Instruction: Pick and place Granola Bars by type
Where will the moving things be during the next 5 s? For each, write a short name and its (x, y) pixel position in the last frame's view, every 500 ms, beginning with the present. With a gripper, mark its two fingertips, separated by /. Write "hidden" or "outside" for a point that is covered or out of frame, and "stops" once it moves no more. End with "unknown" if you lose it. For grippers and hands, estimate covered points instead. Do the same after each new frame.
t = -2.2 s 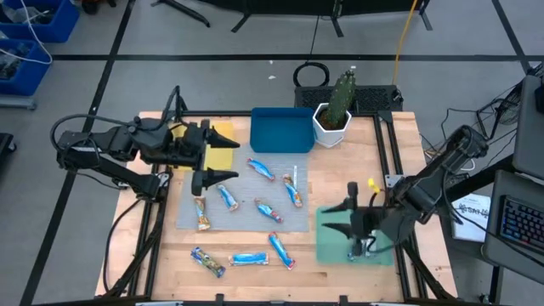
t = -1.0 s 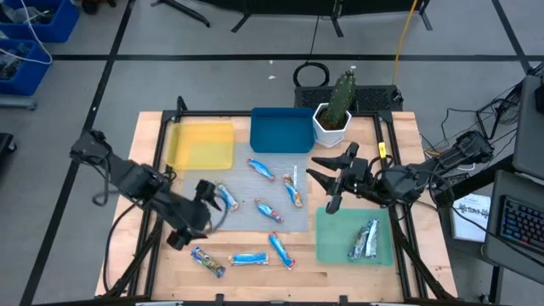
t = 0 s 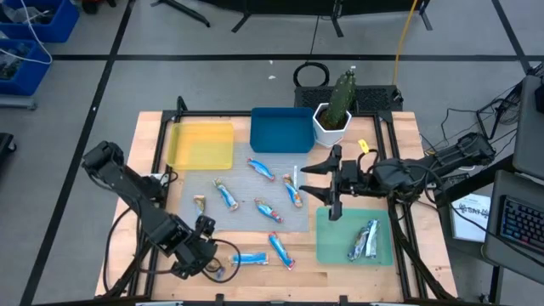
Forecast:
blue and yellow granola bar: (207, 262) (207, 262) (207, 262) (207, 263) (207, 264) (207, 265) (207, 265) (207, 263) (224, 239) (252, 201) (268, 174)
robot's left gripper: (211, 239)/(199, 263) (212, 249)/(201, 273) (214, 249)/(204, 273) (217, 254)/(208, 276) (218, 258)/(208, 279) (216, 263)/(211, 274) (214, 268)/(213, 270) (214, 269)/(213, 270) (234, 241)/(233, 242) (264, 201)/(265, 202) (275, 166)/(275, 168)

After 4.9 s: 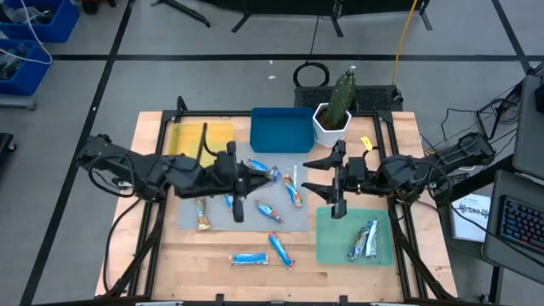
blue and yellow granola bar: (266, 178) (279, 161) (296, 166) (298, 166) (299, 167) (298, 167) (300, 166) (309, 163) (326, 156) (331, 175) (334, 205)
robot's left gripper: (274, 173)/(274, 175) (285, 152)/(286, 153) (301, 160)/(302, 161) (303, 161)/(303, 162) (303, 161)/(303, 162) (302, 155)/(303, 163) (301, 145)/(304, 170) (278, 149)/(280, 176) (267, 149)/(269, 176) (265, 152)/(267, 178) (256, 151)/(258, 176)
robot's right gripper: (302, 182)/(303, 164) (294, 177)/(296, 160) (294, 175)/(296, 158) (294, 174)/(295, 160) (294, 169)/(295, 165) (295, 168)/(295, 166) (294, 169)/(294, 167) (307, 165)/(307, 163) (326, 151)/(327, 150) (328, 173)/(328, 173) (330, 206)/(330, 206)

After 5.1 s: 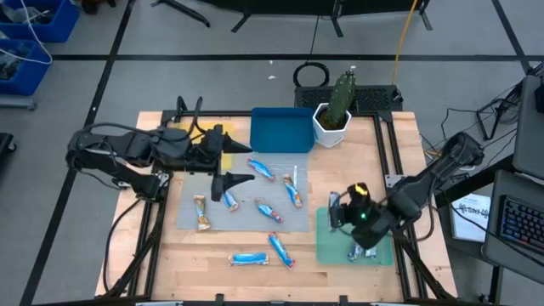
blue and yellow granola bar: (334, 212) (342, 230) (341, 236) stops
robot's right gripper: (331, 210)/(331, 210) (339, 227)/(340, 227) (340, 232)/(340, 232) (341, 236)/(341, 236) (341, 237)/(344, 237) (337, 240)/(344, 239) (336, 240)/(344, 239) (337, 233)/(343, 233) (336, 207)/(339, 204) (346, 187)/(348, 179) (346, 200)/(345, 192)

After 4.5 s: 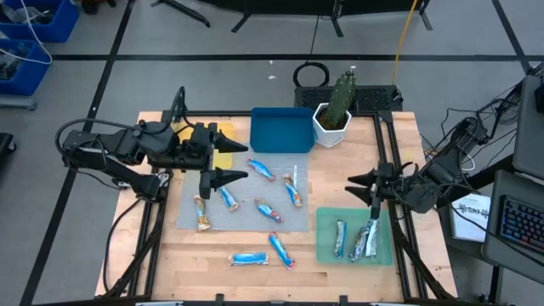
robot's left gripper: (249, 148)/(249, 173) (250, 145)/(249, 169) (255, 145)/(256, 169) (263, 151)/(265, 174) (263, 148)/(266, 172) (266, 150)/(270, 172) (284, 169)/(289, 193) (294, 176)/(291, 197) (295, 171)/(285, 187) (295, 181)/(283, 195) (297, 184)/(285, 199)
robot's right gripper: (346, 187)/(348, 179) (346, 200)/(345, 192) (343, 204)/(342, 196) (342, 203)/(341, 195) (342, 207)/(340, 199) (338, 196)/(337, 188) (335, 183)/(337, 175) (335, 178)/(337, 171) stops

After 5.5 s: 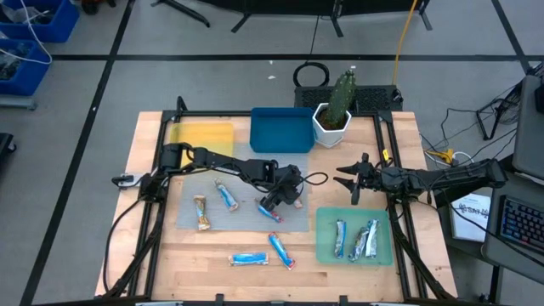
blue and orange granola bar: (292, 191) (286, 176) (280, 161) (274, 145) (260, 125) (260, 111) (264, 109) (264, 120) (264, 123) (261, 124) (261, 129)
robot's left gripper: (292, 189)/(285, 197) (288, 192)/(287, 193) (283, 179)/(283, 179) (267, 142)/(267, 143) (251, 124)/(251, 125) (260, 113)/(261, 113) (266, 110)/(266, 110) (264, 120)/(264, 120) (264, 124)/(264, 124) (260, 126)/(260, 126) (259, 130)/(260, 130)

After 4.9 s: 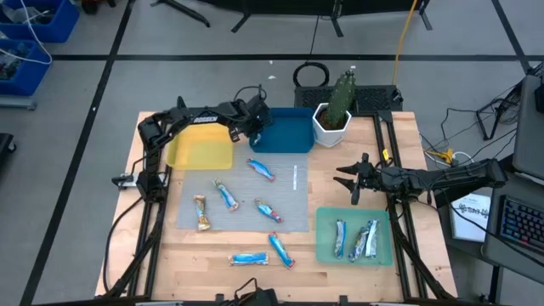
blue and orange granola bar: (259, 129) (269, 128) stops
robot's left gripper: (258, 131)/(258, 131) (265, 123)/(270, 122) (273, 118)/(280, 114) (288, 116)/(296, 118) (276, 116)/(278, 130) (241, 144)/(234, 158) (227, 173)/(216, 183) (227, 190)/(216, 198) (230, 194)/(220, 201) stops

